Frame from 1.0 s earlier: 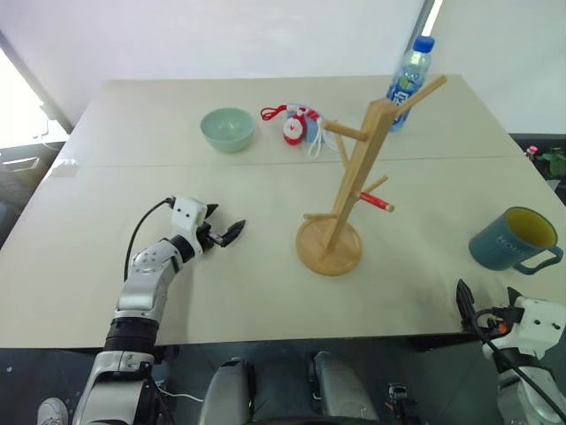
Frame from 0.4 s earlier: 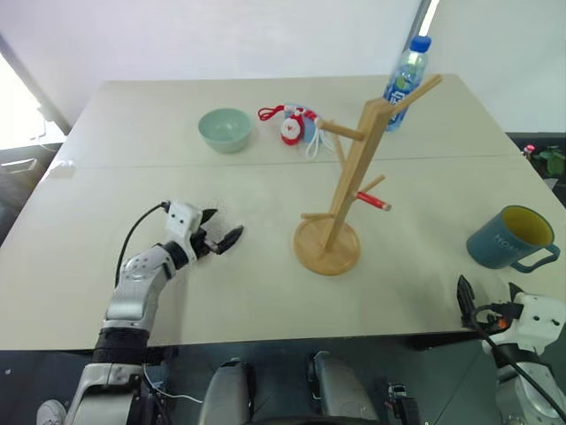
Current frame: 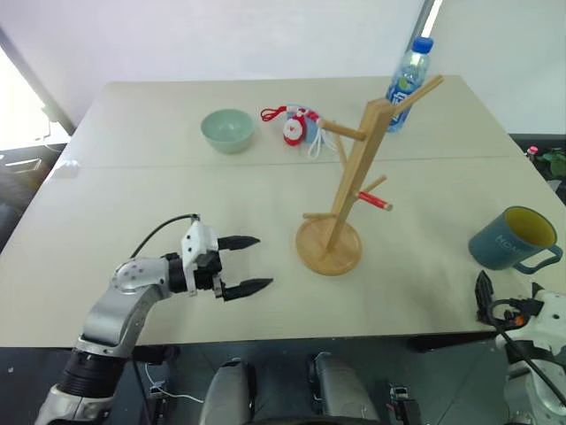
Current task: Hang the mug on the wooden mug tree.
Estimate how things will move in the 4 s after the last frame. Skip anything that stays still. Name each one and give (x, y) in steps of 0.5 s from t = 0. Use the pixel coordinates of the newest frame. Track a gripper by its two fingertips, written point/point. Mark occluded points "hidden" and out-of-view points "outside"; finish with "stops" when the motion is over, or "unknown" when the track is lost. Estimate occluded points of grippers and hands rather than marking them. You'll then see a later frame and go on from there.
teal mug with yellow interior: (513, 238) (513, 238) (513, 238) (468, 239) (416, 244) (369, 246) (358, 240) (347, 234) (340, 230)
left gripper: (260, 240)/(273, 279) (294, 262)/(300, 312) (294, 263)/(302, 313) (285, 252)/(293, 298) (272, 238)/(283, 279) (262, 224)/(274, 262) (268, 206)/(279, 248) (275, 194)/(284, 238) (276, 192)/(286, 237)
right gripper: (483, 270)/(532, 282) (527, 267)/(564, 277) (524, 255)/(554, 262) (486, 242)/(503, 245) (436, 230)/(447, 227) (390, 215)/(396, 207) (381, 209)/(387, 200) (370, 204)/(380, 192) (364, 205)/(386, 177)

